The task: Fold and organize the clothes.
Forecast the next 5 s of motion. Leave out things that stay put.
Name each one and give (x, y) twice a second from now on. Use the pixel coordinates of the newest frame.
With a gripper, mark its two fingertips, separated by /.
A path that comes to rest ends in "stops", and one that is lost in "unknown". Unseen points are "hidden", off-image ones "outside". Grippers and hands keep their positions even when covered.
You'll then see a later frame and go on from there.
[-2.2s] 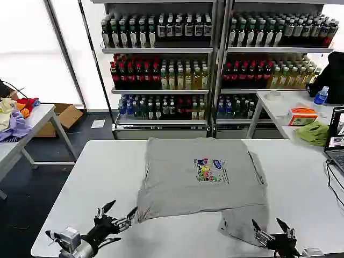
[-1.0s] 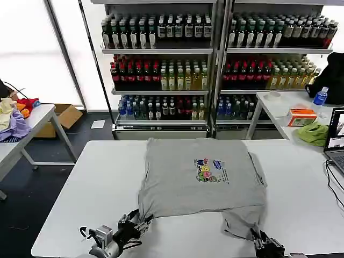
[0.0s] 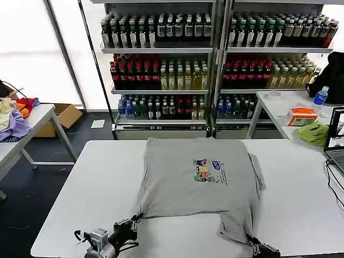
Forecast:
gray printed shirt: (202, 183) (193, 191) (187, 196) (185, 189) (185, 180) (185, 179) (185, 179) (185, 179) (185, 179) (182, 184) (177, 193)
robot's left gripper: (142, 215)/(143, 215) (129, 223)/(129, 224) (114, 232)/(114, 233) (118, 216)/(118, 216) (127, 193)/(128, 193) (122, 179)/(137, 181) (115, 182)/(131, 184) (124, 197)/(130, 198) (125, 200)/(125, 200) (123, 202)/(123, 202) (111, 216)/(112, 216)
robot's right gripper: (245, 243)/(245, 243) (236, 252)/(236, 252) (236, 239)/(236, 239) (240, 201)/(240, 201) (238, 180)/(238, 180) (219, 178)/(237, 177) (230, 186)/(249, 185) (245, 204)/(245, 204) (243, 208)/(243, 208) (236, 208)/(236, 208) (236, 222)/(236, 222)

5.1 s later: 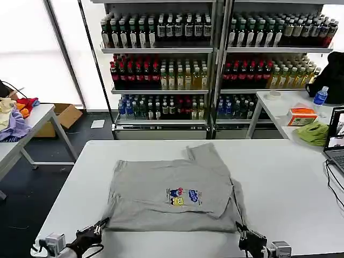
gray printed shirt: (176, 195) (172, 199) (171, 200) (171, 200) (171, 200) (171, 200) (171, 200) (171, 200) (171, 198) (171, 201) (171, 206)
robot's left gripper: (99, 220)/(117, 221) (85, 217)/(104, 218) (89, 186)/(107, 189) (109, 165)/(123, 169) (110, 164)/(123, 167) (117, 171)/(118, 171) (126, 173)/(126, 173) (124, 168)/(124, 168) (119, 162)/(119, 162) (116, 172)/(116, 172) (107, 205)/(123, 213)
robot's right gripper: (227, 226)/(245, 225) (225, 214)/(246, 212) (223, 174)/(240, 169) (213, 149)/(227, 146) (205, 150)/(217, 148) (204, 153)/(204, 153) (200, 155)/(200, 155) (201, 153)/(201, 153) (209, 148)/(209, 148) (220, 167)/(220, 167) (217, 194)/(234, 192)

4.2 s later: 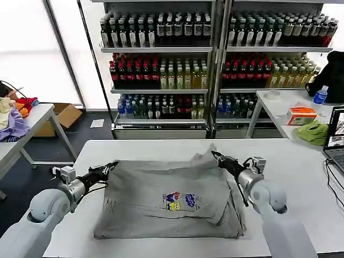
gray printed shirt: (170, 198) (171, 203) (172, 209) (172, 213) (172, 213) (172, 213) (171, 213) (164, 211) (119, 207) (120, 207) (133, 208)
robot's left gripper: (118, 164)/(118, 164) (114, 185)/(115, 185) (104, 209)/(120, 218) (92, 200)/(111, 206) (94, 207)/(114, 206) (108, 215)/(108, 215) (113, 219)/(113, 219) (106, 212)/(107, 212) (54, 192)/(54, 191) (75, 175)/(75, 175) (139, 184)/(143, 184)
robot's right gripper: (214, 153)/(214, 153) (221, 181)/(221, 181) (223, 194)/(240, 191) (248, 181)/(269, 177) (257, 183)/(279, 180) (257, 182)/(278, 180) (254, 182)/(275, 180) (256, 179)/(277, 177) (253, 177)/(273, 175) (245, 179)/(265, 177) (245, 181)/(265, 179)

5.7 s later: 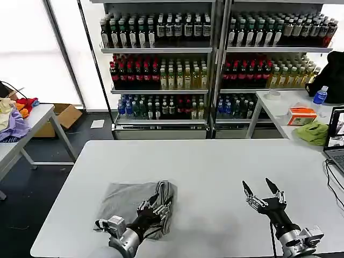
gray printed shirt: (138, 209) (138, 209) (138, 209) (138, 209) (139, 209) (127, 204) (97, 192) (101, 185) (144, 195) (161, 203) (163, 204)
robot's left gripper: (158, 196)/(175, 199) (120, 183)/(139, 185) (99, 195)/(117, 195) (113, 202)/(113, 202) (123, 205)/(123, 205) (103, 189)/(103, 189) (55, 171)/(55, 171) (91, 164)/(91, 164) (157, 184)/(173, 185) (183, 190)/(200, 192) (141, 164)/(158, 164)
robot's right gripper: (243, 180)/(263, 178) (241, 182)/(260, 179) (241, 182)/(260, 179) (243, 183)/(263, 180) (245, 181)/(265, 178) (245, 178)/(265, 176) (243, 179)/(262, 177) (243, 183)/(262, 181) (240, 187)/(260, 186) (225, 193)/(244, 192) (198, 208)/(198, 208)

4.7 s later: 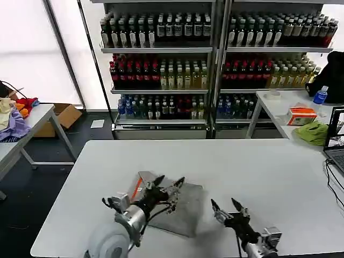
gray printed shirt: (163, 204) (163, 204) (174, 201) (188, 199) stops
robot's left gripper: (170, 179)/(187, 181) (129, 161)/(146, 161) (121, 167)/(139, 165) (120, 172)/(138, 170) (117, 171)/(135, 170) (114, 176)/(132, 174) (112, 176)/(131, 174) (100, 169)/(119, 169) (89, 161)/(109, 164) (87, 162)/(108, 166) (85, 162)/(106, 168)
robot's right gripper: (212, 198)/(230, 197) (190, 211)/(190, 211) (198, 202)/(198, 202) (210, 191)/(226, 187) (215, 182)/(232, 178) (190, 191)/(207, 186) (205, 174)/(223, 170) (256, 169)/(278, 167) (271, 174)/(294, 173) (282, 175)/(306, 174) (289, 179)/(314, 178)

